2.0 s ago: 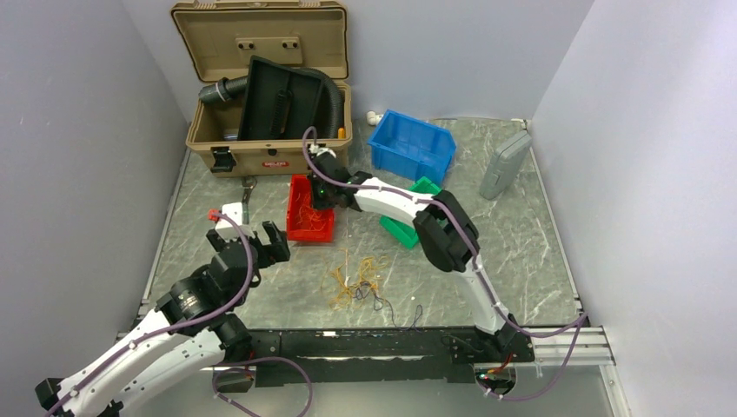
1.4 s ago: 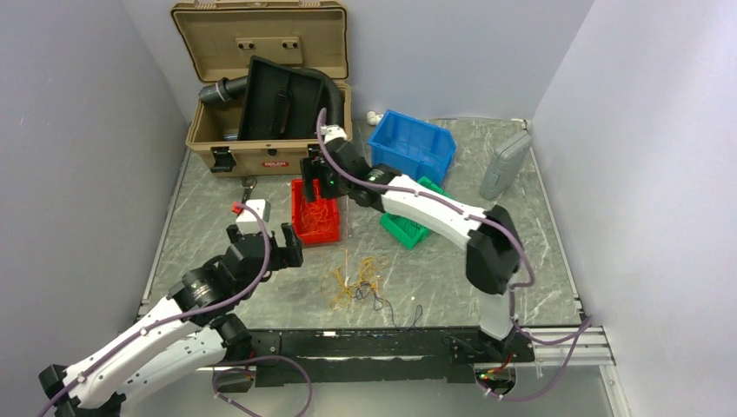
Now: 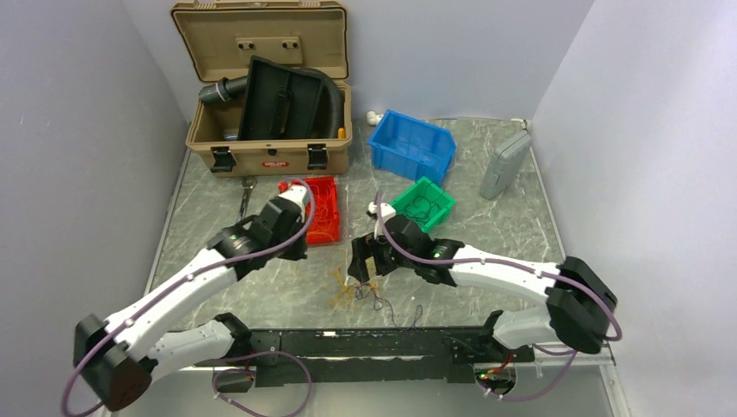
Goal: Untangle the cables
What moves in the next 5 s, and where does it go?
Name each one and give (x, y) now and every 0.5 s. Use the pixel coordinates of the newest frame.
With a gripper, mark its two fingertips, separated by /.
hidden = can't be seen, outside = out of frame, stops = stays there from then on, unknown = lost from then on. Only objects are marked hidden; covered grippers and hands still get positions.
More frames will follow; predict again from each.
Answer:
long yellow cable: (352, 285) (314, 208) (244, 230) (326, 211) (315, 220) (316, 203) (293, 190) (215, 183) (246, 167) (314, 174) (353, 154)
short yellow cable: (362, 280) (378, 288) (403, 279) (411, 274) (411, 274) (410, 275) (397, 280) (417, 220) (421, 99) (422, 141) (423, 153)
yellow cable: (365, 278) (378, 288) (404, 279) (412, 274) stops
dark purple cable: (385, 305) (387, 306) (399, 300) stops
robot's left gripper: (304, 247)/(304, 247) (263, 187)/(263, 187) (249, 167)/(249, 167) (301, 173)/(301, 173) (327, 166)/(327, 166) (311, 157)/(311, 157) (224, 120)/(224, 120) (182, 121)/(182, 121) (232, 132)/(232, 132) (307, 125)/(307, 125) (351, 92)/(351, 92)
robot's right gripper: (349, 271)/(374, 258) (354, 278)/(378, 269) (386, 258)/(418, 254) (362, 245)/(384, 221) (318, 256)/(332, 225) (314, 261)/(316, 257) (371, 265)/(371, 265) (415, 252)/(415, 252) (414, 140)/(414, 140) (412, 136)/(416, 136) (406, 127)/(431, 123)

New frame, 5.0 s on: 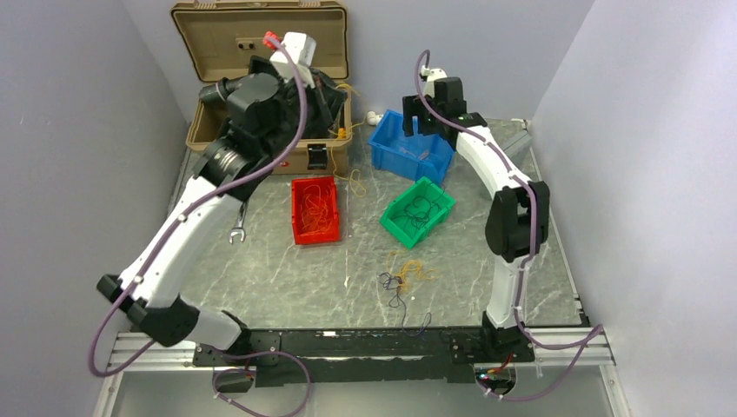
long yellow cable: (349, 155) (393, 142) (403, 142) (404, 144) (404, 144) (404, 144) (404, 144) (404, 144) (404, 144) (404, 144) hidden
yellow cable: (412, 274) (412, 274) (412, 274) (412, 274) (412, 274) (412, 274) (407, 275) (386, 246) (368, 215) (359, 190) (358, 177)
dark purple cable: (400, 299) (400, 299) (400, 299) (400, 299) (400, 299) (400, 299) (400, 299) (397, 291) (384, 258) (375, 230) (369, 220)
robot's left gripper: (347, 93)/(347, 93) (389, 76)/(389, 76) (405, 106)/(405, 106) (390, 121)/(409, 121) (364, 162)/(389, 166) (338, 241)/(361, 249) (328, 242)/(352, 250) (327, 239)/(351, 251) (336, 228)/(357, 245) (344, 224)/(365, 239) (357, 212)/(369, 224)
robot's right gripper: (404, 127)/(430, 123) (444, 102)/(476, 101) (464, 109)/(495, 111) (461, 122)/(488, 129) (413, 213)/(439, 220) (411, 256)/(437, 275) (411, 267)/(421, 274) (392, 232)/(392, 232) (379, 188)/(379, 188) (373, 153)/(373, 153) (367, 145)/(368, 145)

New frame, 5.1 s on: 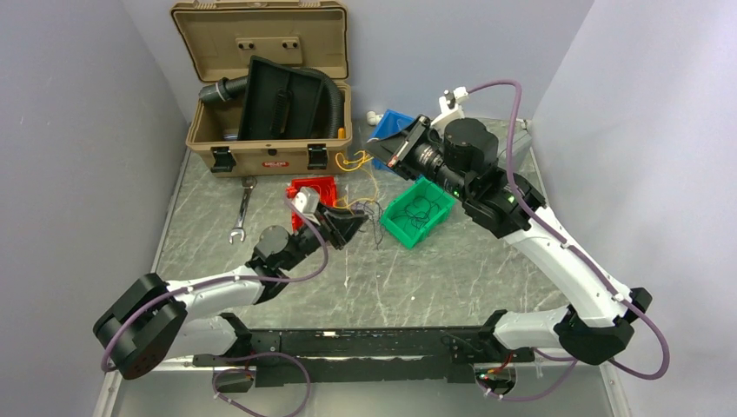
yellow cable: (358, 175) (396, 152) (422, 137) (454, 95) (435, 117) (425, 123) (414, 136) (413, 144) stops
dark purple cable: (368, 218) (358, 226) (349, 237) (352, 243) (353, 243) (354, 245) (354, 245) (354, 245) (354, 245) (356, 248) (398, 215)
robot's left gripper: (364, 212)/(367, 215) (353, 232)/(353, 232) (332, 234)/(339, 237) (324, 242)/(338, 248) (328, 232)/(355, 243) (342, 226)/(370, 237) (341, 235)/(369, 246) (344, 238)/(370, 250) (354, 246)/(363, 250) (357, 250)/(358, 251) (400, 208)/(401, 208)
robot's right gripper: (367, 145)/(367, 145) (442, 94)/(443, 95) (472, 74)/(473, 74) (471, 56)/(471, 56) (448, 52)/(448, 52) (442, 60)/(442, 60) (417, 103)/(417, 103) (406, 121)/(429, 126) (428, 109)/(453, 114) (446, 107)/(472, 111) (449, 116)/(476, 121)

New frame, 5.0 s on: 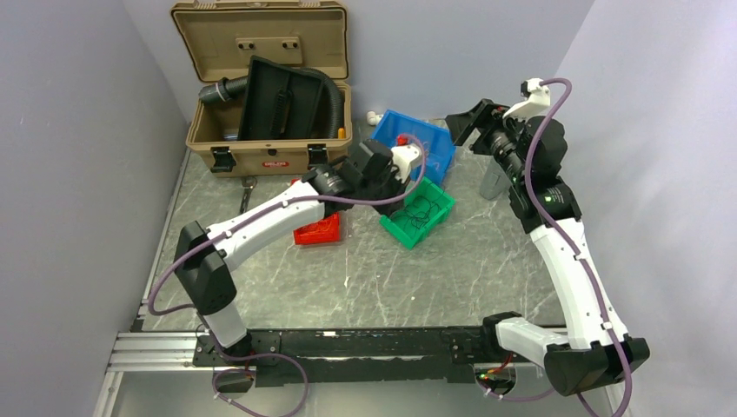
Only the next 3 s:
dark purple cable: (400, 214) (411, 209) stops
robot's left gripper: (402, 206)/(402, 206) (418, 190)/(418, 191) (424, 207)/(424, 207) (412, 188)/(430, 201) (343, 197)/(371, 213) (280, 230)/(313, 239) (236, 228)/(271, 225)
robot's right gripper: (449, 116)/(476, 121) (457, 115)/(484, 119) (465, 125)/(492, 133) (466, 125)/(493, 134) (446, 173)/(476, 181) (457, 218)/(488, 222) (467, 214)/(500, 219)

